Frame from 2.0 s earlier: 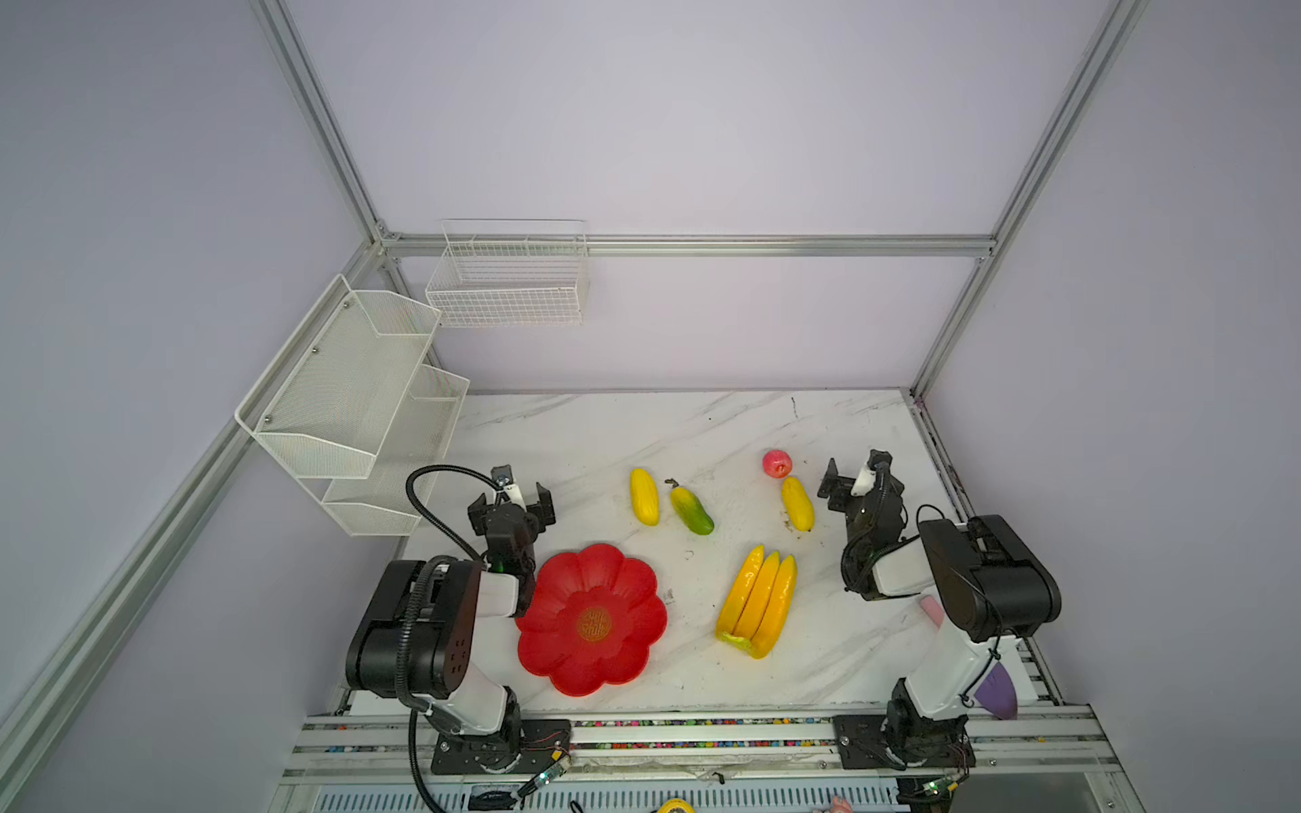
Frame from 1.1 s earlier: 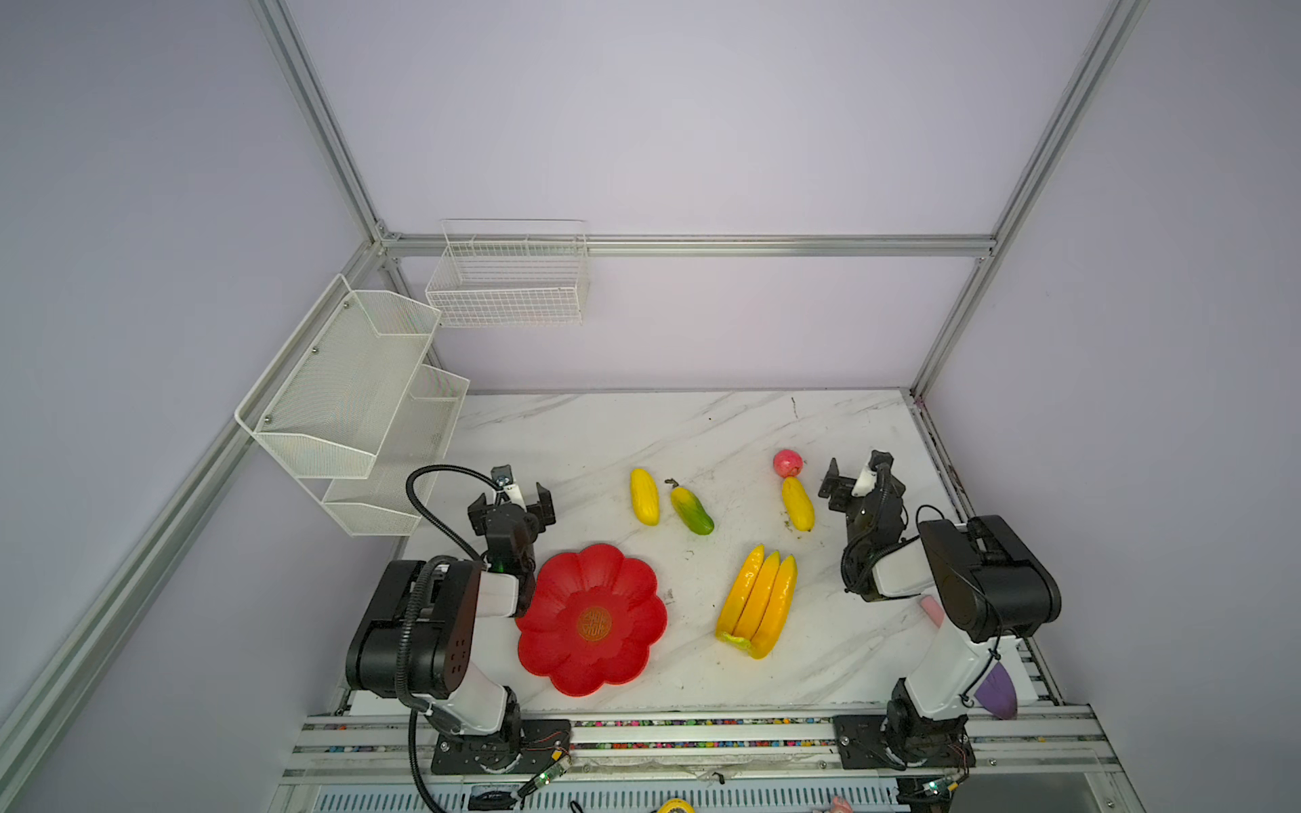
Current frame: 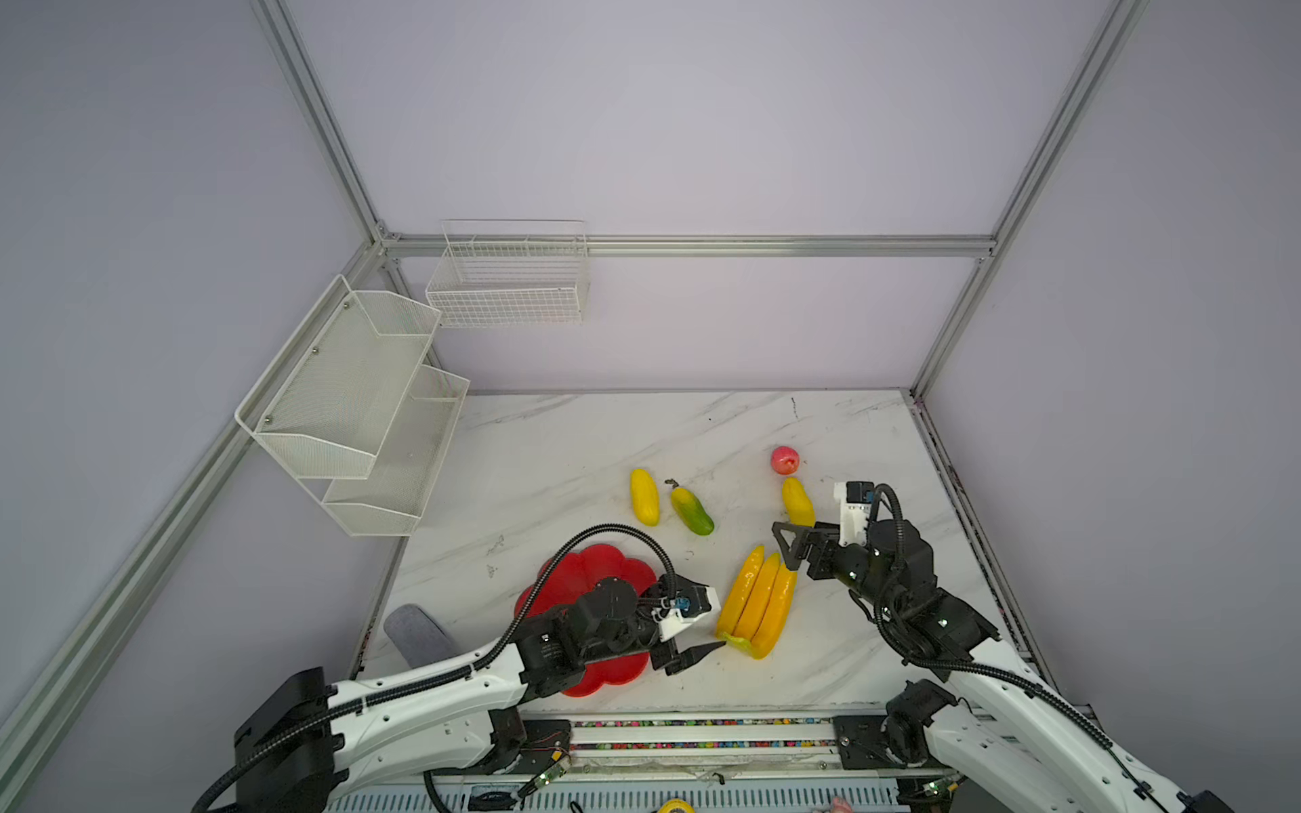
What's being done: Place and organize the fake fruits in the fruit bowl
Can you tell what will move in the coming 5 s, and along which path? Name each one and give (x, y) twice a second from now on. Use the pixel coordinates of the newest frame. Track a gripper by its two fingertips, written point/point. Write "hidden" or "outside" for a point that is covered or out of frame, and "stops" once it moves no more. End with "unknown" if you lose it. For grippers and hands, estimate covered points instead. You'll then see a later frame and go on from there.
yellow banana bunch: (758, 602) (758, 602) (758, 602) (754, 595) (740, 557) (639, 563) (597, 591) (588, 609) (588, 610) (590, 611) (596, 624)
robot's left gripper: (707, 589)/(723, 642) (728, 628)/(730, 670) (748, 620)/(750, 658) (754, 639)/(754, 645) (739, 599)/(740, 605) (657, 580)/(660, 584) (628, 605)/(632, 607) (622, 614)/(626, 617) (623, 618)/(642, 630) (610, 597)/(651, 627) (581, 548)/(638, 580)
robot's right gripper: (774, 526)/(815, 526) (766, 544)/(801, 541) (760, 551)/(794, 548) (758, 550)/(791, 547) (751, 527)/(780, 518) (705, 566)/(728, 546) (677, 582)/(698, 556) (676, 580)/(698, 555) (675, 574)/(699, 550) (650, 519)/(687, 503) (631, 507)/(669, 492)

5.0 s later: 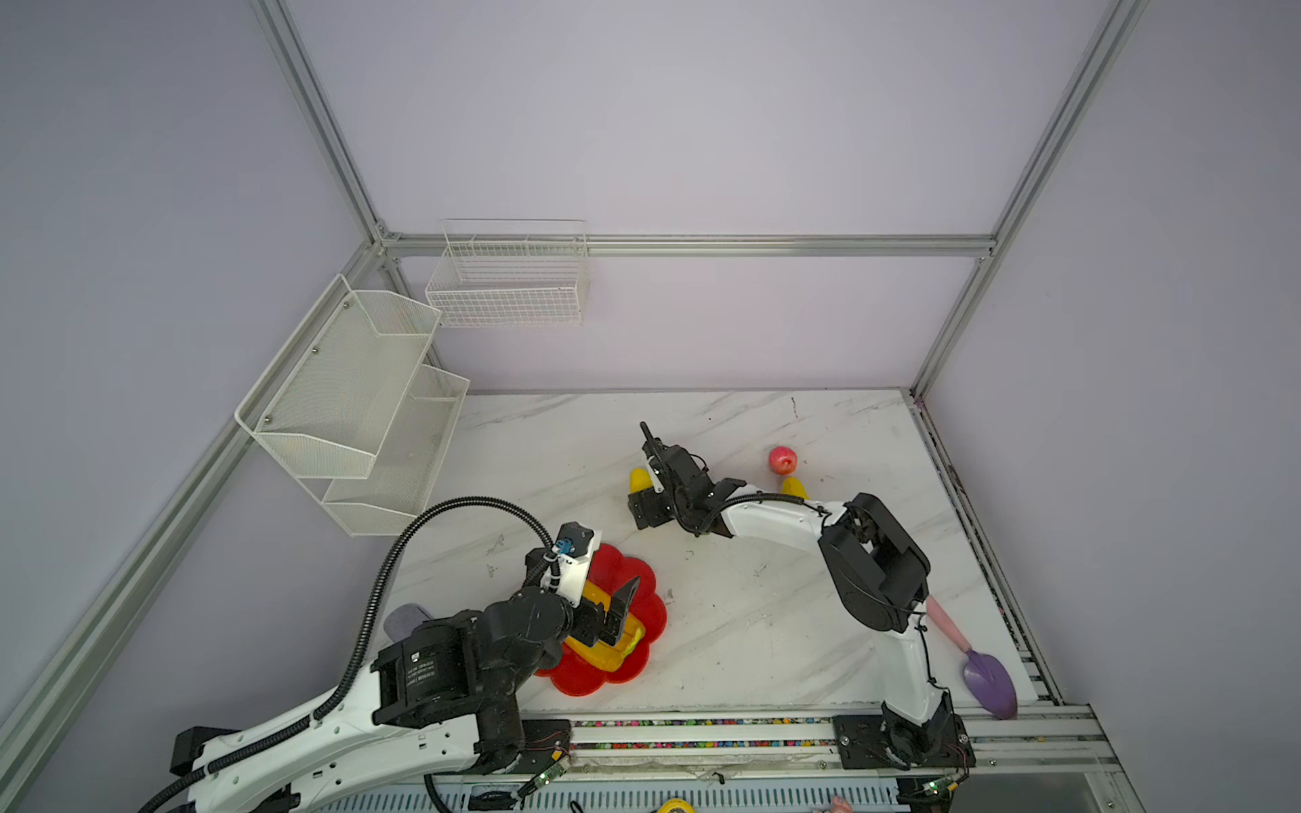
yellow mango: (644, 496) (644, 496) (628, 511) (602, 547) (611, 565) (607, 580) stops
green-yellow mango: hidden (691, 508) (691, 508) (691, 508) (691, 508) (691, 508) (691, 508) (692, 507) (681, 507) (612, 545) (578, 587)
robot's left gripper: (581, 548)/(638, 580) (586, 551)/(643, 583) (573, 545)/(632, 573) (544, 564)/(604, 583) (547, 567)/(607, 586) (549, 567)/(608, 586) (564, 562)/(623, 583) (594, 554)/(652, 577) (591, 553)/(648, 575) (563, 571)/(621, 593) (527, 585)/(584, 604)
robot's right gripper: (629, 505)/(667, 490) (631, 500)/(662, 487) (638, 509)/(654, 500) (603, 559)/(616, 541) (612, 578)/(626, 559) (610, 587)/(631, 559) (690, 481)/(732, 474) (683, 505)/(718, 499) (684, 507)/(704, 502) (614, 555)/(629, 536) (582, 603)/(593, 579)

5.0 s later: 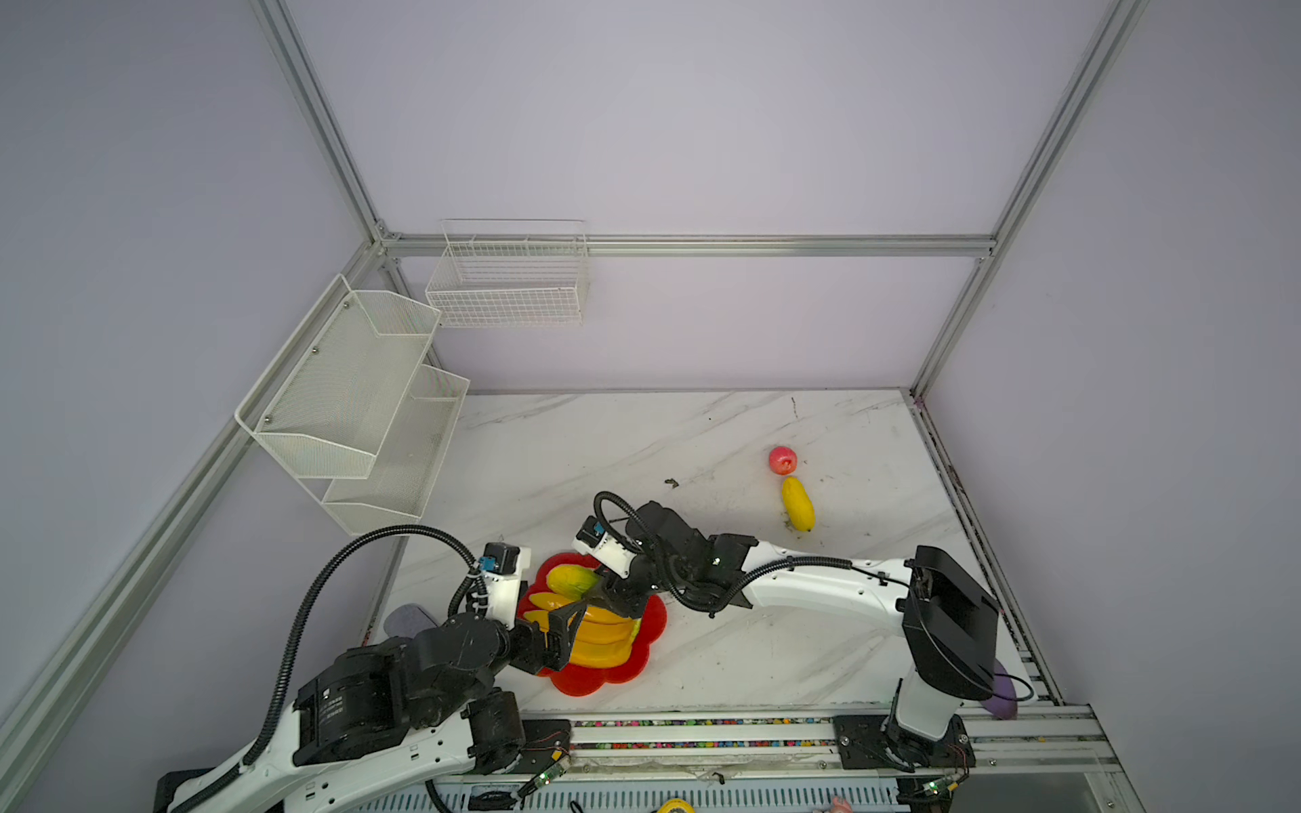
green-yellow mango: (579, 583) (566, 644) (571, 654) stops
yellow mango: (797, 504) (797, 504) (797, 504) (797, 504) (797, 504) (797, 504) (797, 504) (794, 504) (751, 506) (661, 562) (646, 583)
robot's left gripper: (530, 586)/(586, 605) (501, 587)/(556, 603) (501, 588)/(557, 603) (500, 589)/(556, 604) (500, 582)/(556, 598) (618, 561)/(671, 595) (636, 558)/(688, 594) (633, 556)/(684, 592) (624, 553)/(677, 587) (618, 554)/(671, 587) (605, 559)/(658, 590)
robot's right gripper: (584, 598)/(595, 575) (565, 663)/(571, 635) (578, 672)/(585, 643) (581, 681)/(591, 636) (614, 560)/(644, 525) (766, 482)/(806, 483) (782, 499)/(816, 500) (783, 506)/(807, 506) (743, 505)/(761, 502) (660, 571)/(675, 563) (644, 592)/(660, 584)

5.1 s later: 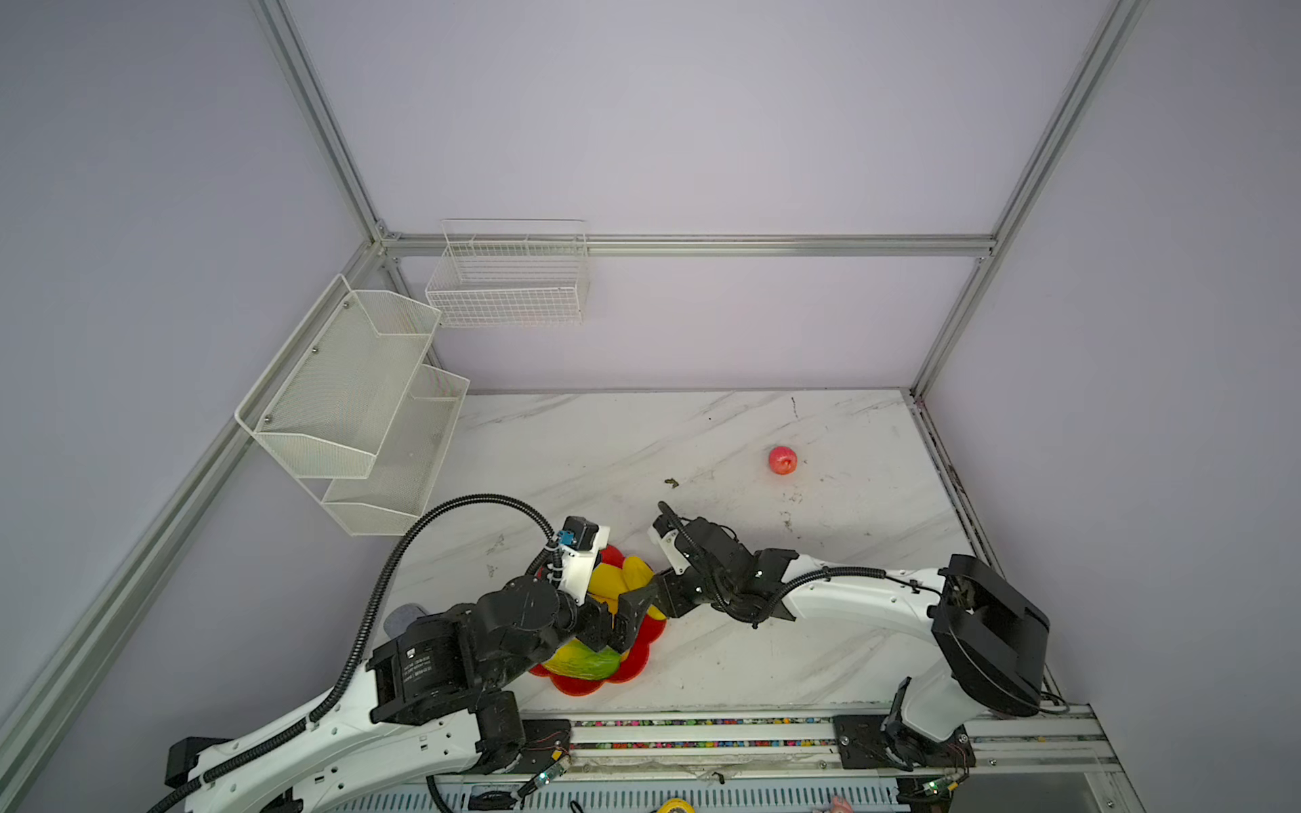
small red apple: (783, 459) (783, 459) (783, 459) hidden hidden hidden hidden (619, 493) (597, 558) (605, 593) (599, 608)
robot's left gripper: (604, 559)/(657, 590) (602, 560)/(655, 591) (605, 560)/(658, 592) (655, 549)/(708, 581) (670, 546)/(720, 576) (671, 545)/(721, 575) (651, 538)/(703, 567) (569, 561)/(627, 578) (530, 575)/(589, 587) stops
robot's right gripper: (643, 593)/(661, 584) (635, 589)/(661, 576) (684, 498)/(720, 494) (762, 458)/(801, 462) (767, 456)/(806, 460) (768, 455)/(798, 459) (749, 452)/(774, 451) (601, 497)/(619, 478) (585, 577)/(599, 551) (596, 610)/(608, 581) (598, 624)/(611, 587)

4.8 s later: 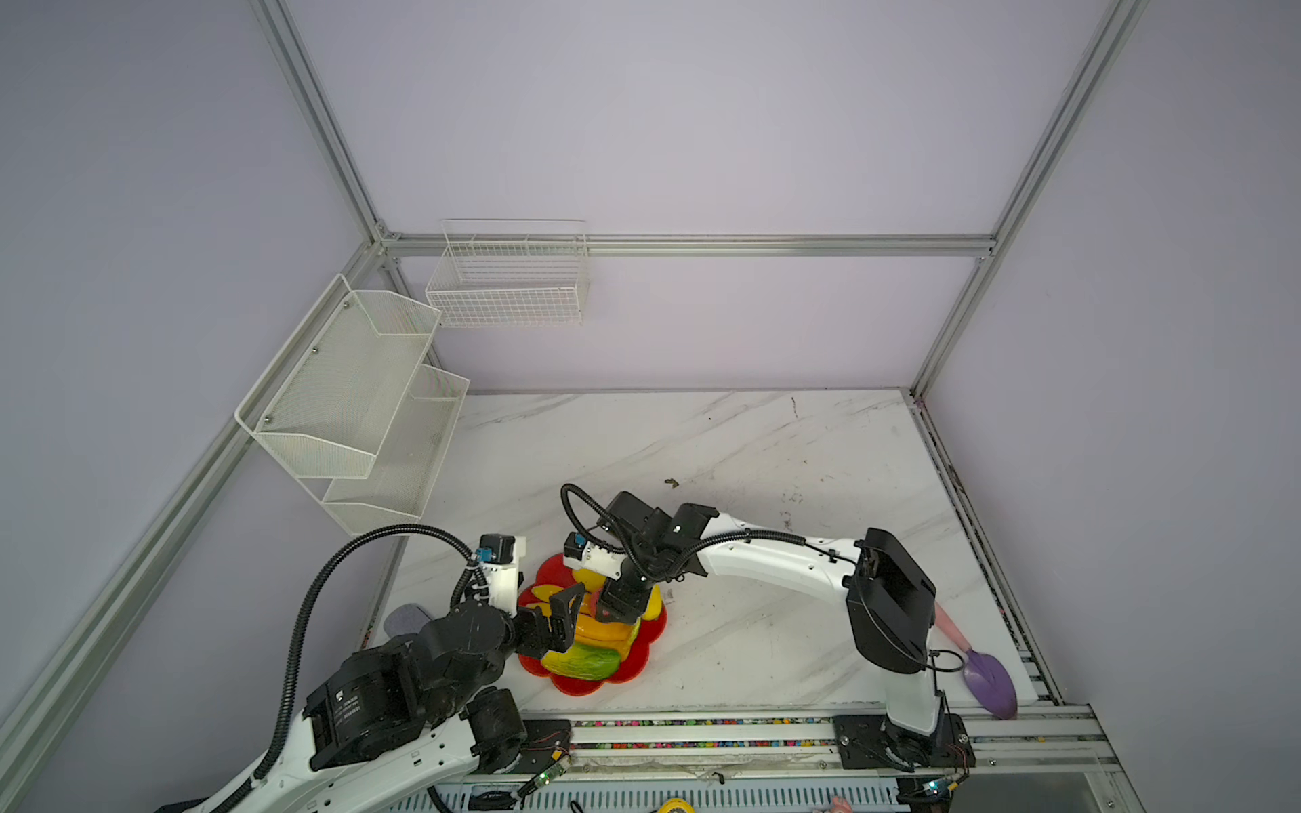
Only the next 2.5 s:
robot's left gripper: (525, 576)/(584, 588) (526, 576)/(584, 588) (563, 550)/(623, 566) (501, 489)/(556, 477) (486, 494)/(538, 486) (490, 501)/(541, 495)
robot's right gripper: (598, 621)/(610, 587) (596, 617)/(610, 578) (708, 453)/(750, 441) (817, 446)/(860, 458) (831, 478)/(878, 485) (829, 467)/(877, 472)

